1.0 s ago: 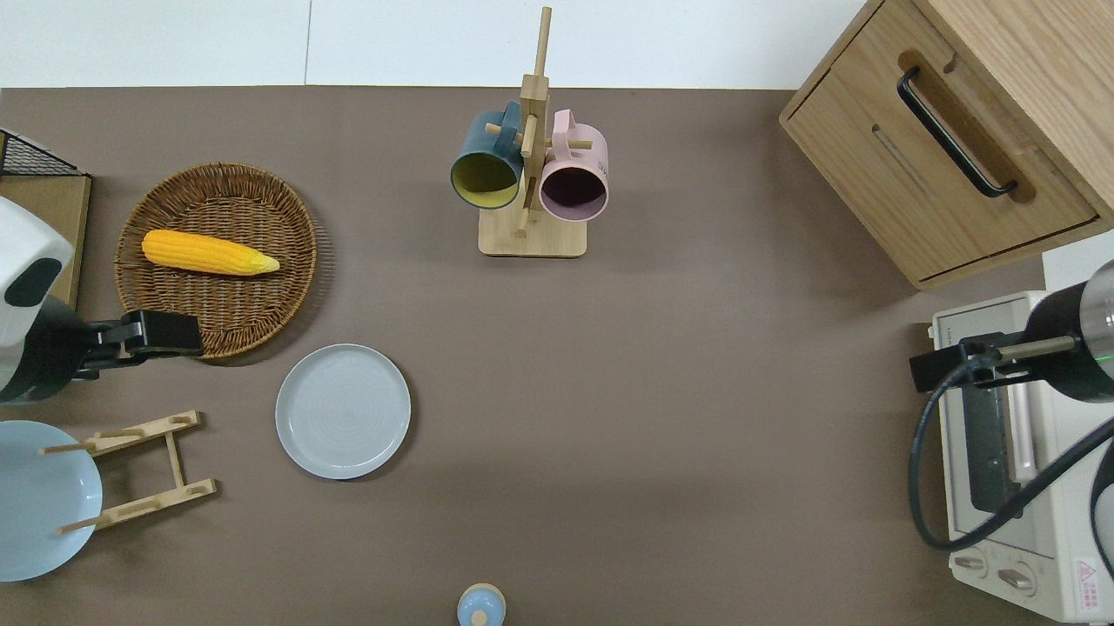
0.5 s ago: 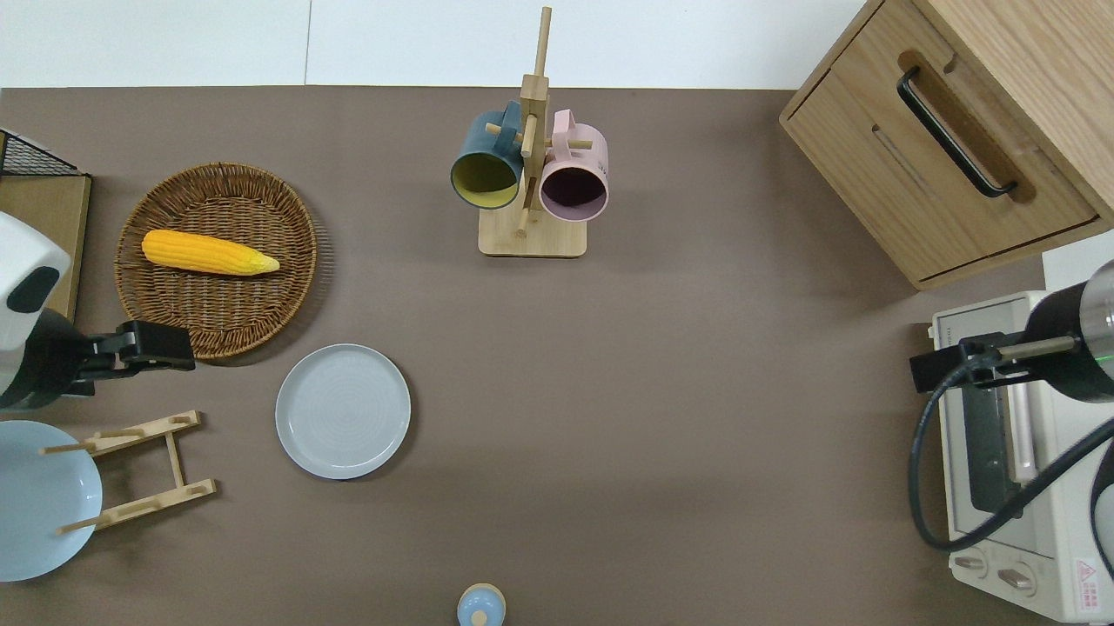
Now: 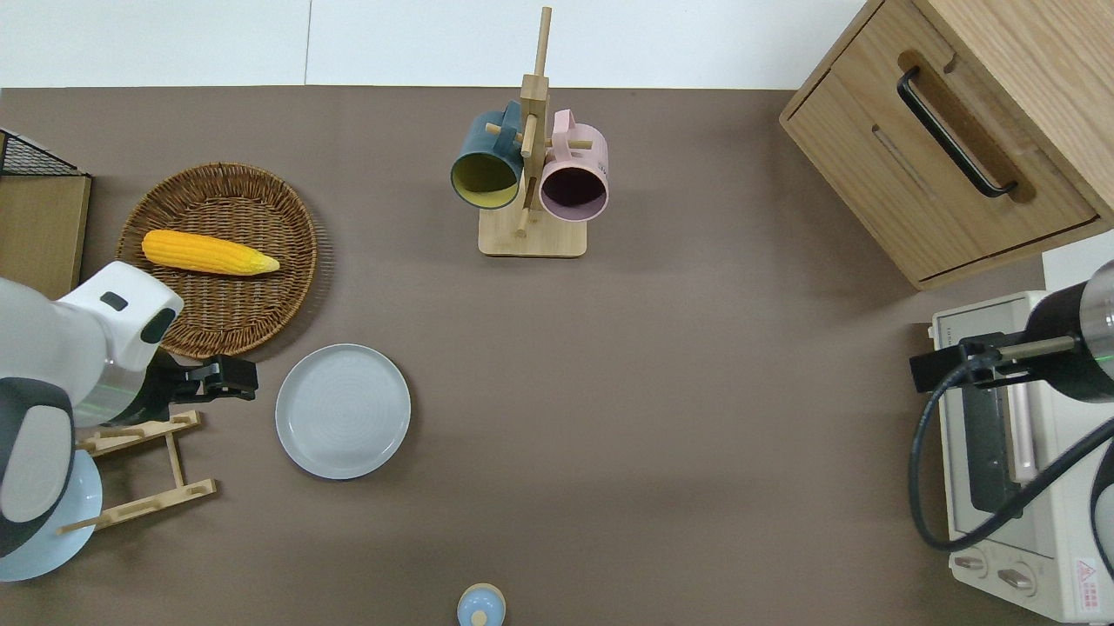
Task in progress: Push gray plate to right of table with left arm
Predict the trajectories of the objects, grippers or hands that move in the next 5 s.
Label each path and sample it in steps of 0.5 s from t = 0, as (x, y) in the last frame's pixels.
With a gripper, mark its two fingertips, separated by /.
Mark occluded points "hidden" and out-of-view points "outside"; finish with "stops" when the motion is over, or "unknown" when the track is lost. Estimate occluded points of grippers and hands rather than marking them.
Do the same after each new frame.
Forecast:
gray plate: (343, 410) (343, 410) (343, 410) (343, 410) (343, 410) (362, 412) (385, 410) (480, 397) (540, 393) (609, 390) (627, 391)
left gripper: (254, 389)/(254, 372) (281, 403)/(281, 387) (294, 423)/(294, 409) (305, 426)/(305, 410) (315, 429)/(315, 412) (311, 426)/(311, 407) (334, 424)/(334, 405) (441, 410)/(437, 393) (506, 406)/(501, 391) (579, 408)/(574, 391) (599, 410)/(592, 393)

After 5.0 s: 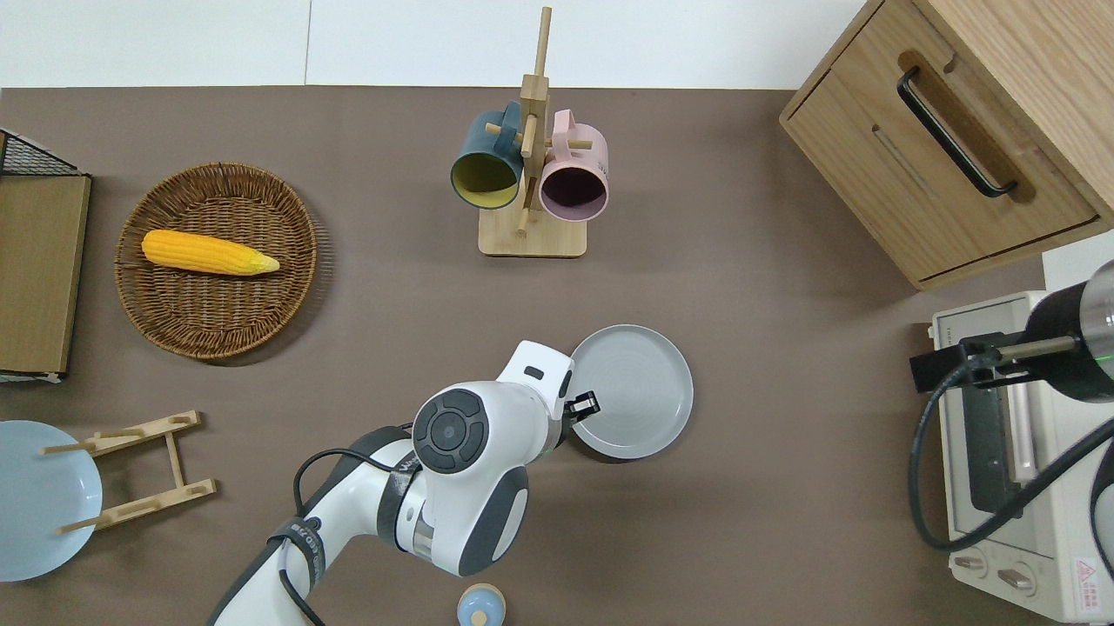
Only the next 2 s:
gray plate: (627, 391) (656, 395) (667, 396) stops
left gripper: (599, 410)/(592, 393) (630, 415)/(623, 400) (640, 418)/(634, 403) (490, 373)/(488, 357) (312, 363)/(312, 343)

